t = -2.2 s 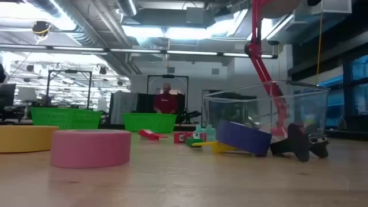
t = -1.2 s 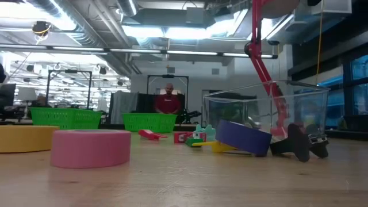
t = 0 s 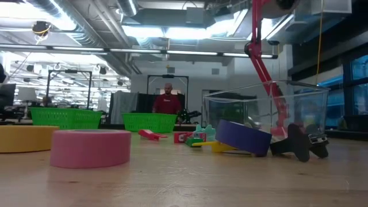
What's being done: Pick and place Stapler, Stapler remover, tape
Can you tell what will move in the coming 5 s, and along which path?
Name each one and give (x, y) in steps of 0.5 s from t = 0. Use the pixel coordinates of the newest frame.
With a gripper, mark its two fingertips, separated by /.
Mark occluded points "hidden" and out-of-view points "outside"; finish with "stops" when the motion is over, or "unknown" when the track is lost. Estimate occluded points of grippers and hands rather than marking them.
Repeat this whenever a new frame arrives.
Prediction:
black staple remover: (300, 143) (300, 143) (300, 143) (300, 143) (300, 143) (300, 143) (300, 143) (300, 143) (300, 143) (300, 143) (311, 143)
clear plastic bin: (266, 113) (266, 113) (266, 113) (266, 113) (266, 113) (266, 113) (266, 113) (267, 113) (269, 113) (271, 113) (274, 103)
robot's right gripper: outside outside outside outside outside (341, 37)/(327, 45) (312, 51)/(286, 67) (332, 112)/(293, 111) (316, 133)/(285, 128) (311, 140)/(280, 133) (322, 158)/(287, 149)

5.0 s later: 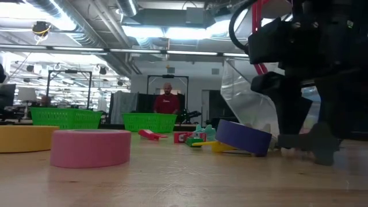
black staple remover: (311, 143) (312, 145) (292, 89) (272, 32) hidden (217, 8) (210, 19) (213, 36) (240, 53) (256, 87) (262, 114)
clear plastic bin: (274, 103) (274, 102) (275, 107) (275, 111) stops
robot's right gripper: (322, 158)/(287, 149) (315, 156)/(300, 152) (301, 126)/(292, 126) (278, 43)/(271, 47) outside outside/(217, 2) (205, 27)/(205, 30) (211, 41)/(212, 43) (244, 58)/(245, 58) (259, 94)/(258, 94) (264, 123)/(263, 122)

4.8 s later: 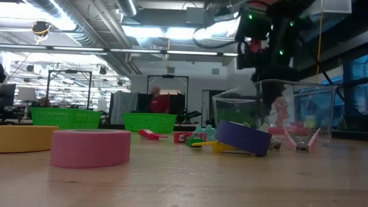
black staple remover: (263, 109) (261, 121) (261, 127) (261, 129) (262, 129) (262, 129) (262, 129) (261, 129) (256, 129) (252, 128) (252, 128)
clear plastic bin: (275, 113) (275, 113) (275, 113) (275, 113) (275, 113) (275, 113) (275, 113) (274, 113) (268, 113) (264, 113) (263, 113)
robot's right gripper: (259, 115)/(258, 114) (265, 126)/(264, 125) (265, 120)/(260, 119) (246, 81)/(242, 83) (237, 25)/(227, 33) (273, 14)/(247, 25) outside/(312, 77) (365, 141)/(316, 132) (332, 140)/(294, 133) (330, 137)/(293, 130) (332, 143)/(295, 135)

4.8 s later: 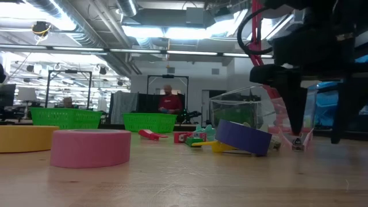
pink staple remover: (297, 141) (295, 141) (300, 142) (299, 140) (280, 103) (256, 61) (217, 10) (199, 19) (203, 32) (208, 45) (235, 71)
robot's right gripper: (336, 144)/(298, 136) (332, 150)/(295, 141) (327, 151)/(308, 147) (312, 146)/(308, 144) (304, 123)/(300, 122) (268, 60)/(264, 61) (222, 5)/(219, 7) (199, 22)/(198, 24) (202, 36)/(201, 37) (208, 48)/(208, 49) (239, 71)/(239, 71)

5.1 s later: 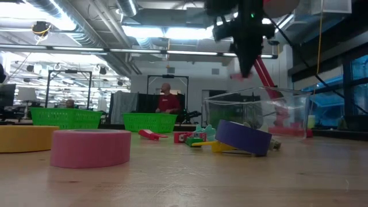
pink staple remover: (241, 77) (253, 102) (262, 115) (267, 124) (269, 127) stops
robot's left gripper: outside outside outside outside outside outside outside outside outside (150, 67)/(152, 65) (155, 103)/(156, 103)
robot's right gripper: (245, 78)/(244, 78) (257, 105)/(257, 105) (267, 121)/(267, 121) (265, 113)/(265, 112) (252, 97)/(253, 97) (220, 56)/(221, 58) (203, 23)/(204, 29) (203, 13)/(206, 20) (210, 20)/(213, 26) (210, 26)/(213, 30) (211, 28)/(213, 32)

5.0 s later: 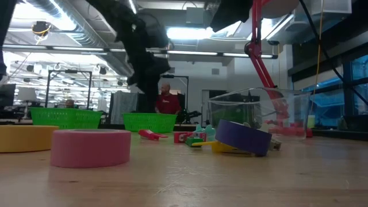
green plastic basket: (149, 122) (148, 122) (145, 122) (128, 123) (118, 123) stops
robot's left gripper: (155, 103)/(156, 103) (149, 123)/(150, 123) (137, 115)/(137, 115) (105, 114)/(102, 113) (113, 72)/(111, 71) (99, 23)/(98, 21) outside outside outside outside (89, 11)/(87, 8)

